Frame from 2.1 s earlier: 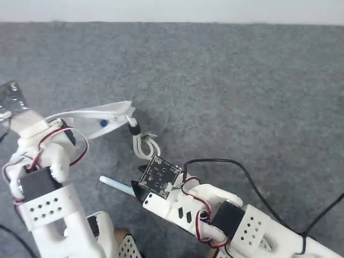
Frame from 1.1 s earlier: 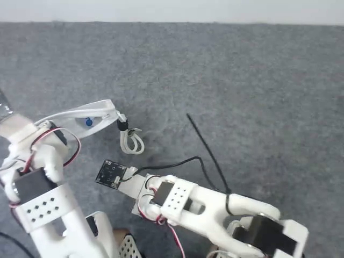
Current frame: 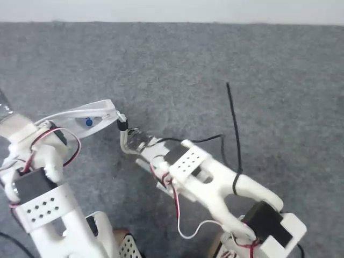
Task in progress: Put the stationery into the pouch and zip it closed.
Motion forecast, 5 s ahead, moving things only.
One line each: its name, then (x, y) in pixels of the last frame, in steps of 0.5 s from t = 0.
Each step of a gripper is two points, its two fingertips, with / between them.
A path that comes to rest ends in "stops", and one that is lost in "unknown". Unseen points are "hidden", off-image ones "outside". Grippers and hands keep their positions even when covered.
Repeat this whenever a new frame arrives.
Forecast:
beige pen: (166, 181) (175, 170) hidden hidden (173, 178) (175, 182) (176, 184) (176, 184) (173, 181) (165, 172) (151, 159)
right gripper: (160, 180)/(164, 174) (168, 168)/(173, 163) (161, 170)/(166, 165) (162, 173)/(167, 168) (163, 174)/(168, 169) (165, 178)/(170, 173) (166, 179)/(171, 174) (167, 180)/(171, 175) (163, 177)/(168, 172) (155, 168)/(160, 163) (140, 156)/(147, 150)

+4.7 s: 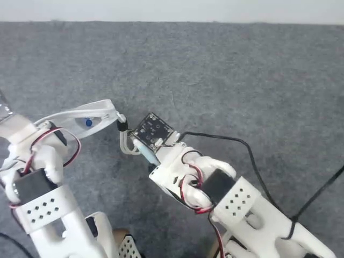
translucent mesh zipper pouch: (78, 119) (81, 119) (94, 116) (115, 117) (125, 128) (125, 128) (124, 129) (123, 129) stops
beige pen: (159, 163) (146, 157) (135, 150) (137, 141) (138, 129) (121, 121) (122, 128) (118, 130) (117, 131) (122, 129) (124, 128)
blue ballpoint pen: (87, 120) (89, 120) (100, 117) (118, 118) (128, 129) hidden (129, 131) hidden hidden (131, 128) (131, 128)
left gripper: (43, 122)/(46, 120) (46, 120)/(49, 119) (59, 116)/(63, 115) (78, 114)/(82, 113) (86, 117)/(90, 117) (86, 117)/(91, 117) (87, 118)/(91, 118) (85, 120)/(89, 119) stops
right gripper: (148, 160)/(153, 154) (136, 153)/(142, 147) (125, 149)/(133, 142) (128, 144)/(140, 136) (128, 134)/(144, 126) (111, 125)/(122, 117) (115, 137)/(122, 127) (112, 140)/(119, 127) (116, 144)/(126, 127) (130, 151)/(148, 129) (142, 155)/(164, 132)

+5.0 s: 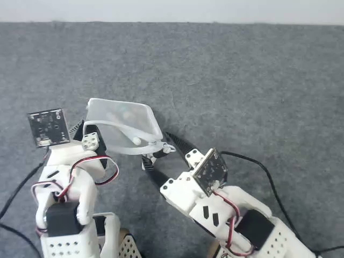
translucent mesh zipper pouch: (123, 126) (108, 123) (102, 121) (102, 121) (102, 121) (102, 121) (102, 121) (104, 122) (108, 123) (124, 123) (142, 123)
beige pen: (124, 128) (108, 123) (100, 121) (99, 120) (99, 120) (99, 120) (99, 120) (101, 120) (105, 119) hidden hidden
blue ballpoint pen: (131, 128) (118, 124) (113, 123) (113, 123) (113, 123) (113, 123) (113, 123) (113, 122) (114, 121) hidden hidden
left gripper: (83, 119)/(88, 119) (69, 116)/(73, 115) (63, 115)/(67, 113) (63, 115)/(67, 113) (63, 115)/(67, 113) (63, 115)/(67, 113) (63, 115)/(67, 113) (63, 116)/(72, 114) (63, 118)/(82, 114) (89, 121)/(111, 121) (121, 124)/(145, 129)
right gripper: (142, 155)/(164, 132) (139, 157)/(160, 135) (138, 153)/(158, 133) (138, 144)/(157, 126) (139, 137)/(153, 127) (140, 136)/(151, 128) (141, 140)/(152, 132) (140, 152)/(150, 143) (137, 168)/(145, 157) (136, 180)/(144, 168) (135, 191)/(143, 178)

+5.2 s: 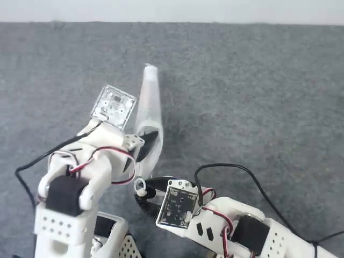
translucent mesh zipper pouch: (149, 123) (165, 133) (180, 135) (187, 126) (191, 123) (195, 119) (191, 108) (188, 98) (186, 96) stops
beige pen: hidden hidden (181, 127) (184, 119) (188, 117) (191, 116) hidden hidden hidden hidden hidden
blue ballpoint pen: hidden hidden (173, 121) (176, 117) (178, 116) hidden hidden hidden hidden hidden hidden
left gripper: (134, 125)/(159, 132) (129, 133)/(154, 141) (127, 139)/(151, 149) (136, 139)/(156, 153) (151, 133)/(168, 151) (159, 123)/(174, 137) (170, 126)/(177, 132) (172, 125)/(175, 127) (171, 123)/(174, 125) stops
right gripper: (135, 195)/(143, 182) (140, 182)/(150, 170) (150, 166)/(162, 155) (162, 151)/(175, 141) (167, 146)/(181, 137) (173, 140)/(188, 132) (178, 136)/(192, 127) (184, 124)/(197, 116) (189, 109)/(201, 103) (195, 96)/(208, 91) (202, 91)/(214, 86)

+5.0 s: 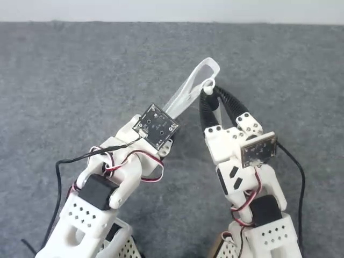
translucent mesh zipper pouch: (186, 94) (188, 96) (190, 98) (219, 109) (220, 110) (214, 109) (204, 113) (189, 124) (182, 131) (183, 134) (185, 136)
beige pen: hidden hidden hidden (207, 115) (209, 121) (203, 120) (196, 123) (181, 133) (171, 139) (173, 141) (175, 142)
blue ballpoint pen: hidden hidden hidden (205, 98) (204, 106) (198, 106) (189, 108) (174, 117) (166, 122) (169, 123) (172, 125)
green and white glue stick: hidden hidden hidden (193, 112) (195, 117) (190, 117) (179, 120) (162, 128) (153, 133) (155, 133) (157, 133)
small lilac eraser: hidden hidden hidden (189, 127) (189, 131) (185, 131) (176, 134) (159, 142) (149, 146) (151, 146) (152, 146)
left gripper: (171, 122)/(174, 124) (172, 123)/(175, 125) (173, 124)/(175, 126) (161, 123)/(164, 126) (160, 124)/(164, 126) (136, 104)/(140, 105) (126, 98)/(129, 99) stops
right gripper: (202, 91)/(214, 86) (213, 81)/(225, 77) (230, 70)/(242, 67) (270, 62)/(281, 64) (270, 62)/(281, 64) (243, 55)/(255, 55) (241, 60)/(250, 60) (231, 83)/(239, 82) (225, 98)/(233, 96) (226, 101)/(236, 99) (228, 103)/(239, 102)

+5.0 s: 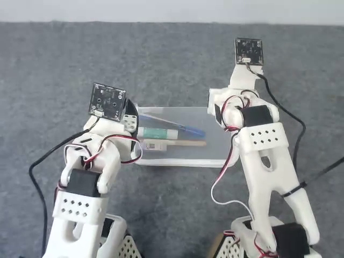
left gripper: (125, 97)/(128, 98) (117, 90)/(120, 90) (111, 94)/(115, 94) (114, 106)/(118, 106) (113, 111)/(117, 111) (112, 114)/(121, 113) (109, 118)/(124, 116) (109, 135)/(126, 132) (112, 152)/(128, 150) (107, 160)/(122, 158) (104, 163)/(114, 161)
right gripper: (228, 103)/(239, 102) (220, 79)/(228, 79) (231, 104)/(236, 104) (240, 125)/(243, 125) (232, 143)/(236, 142) (228, 154)/(232, 153) (227, 167)/(232, 166) (228, 173)/(232, 172) stops

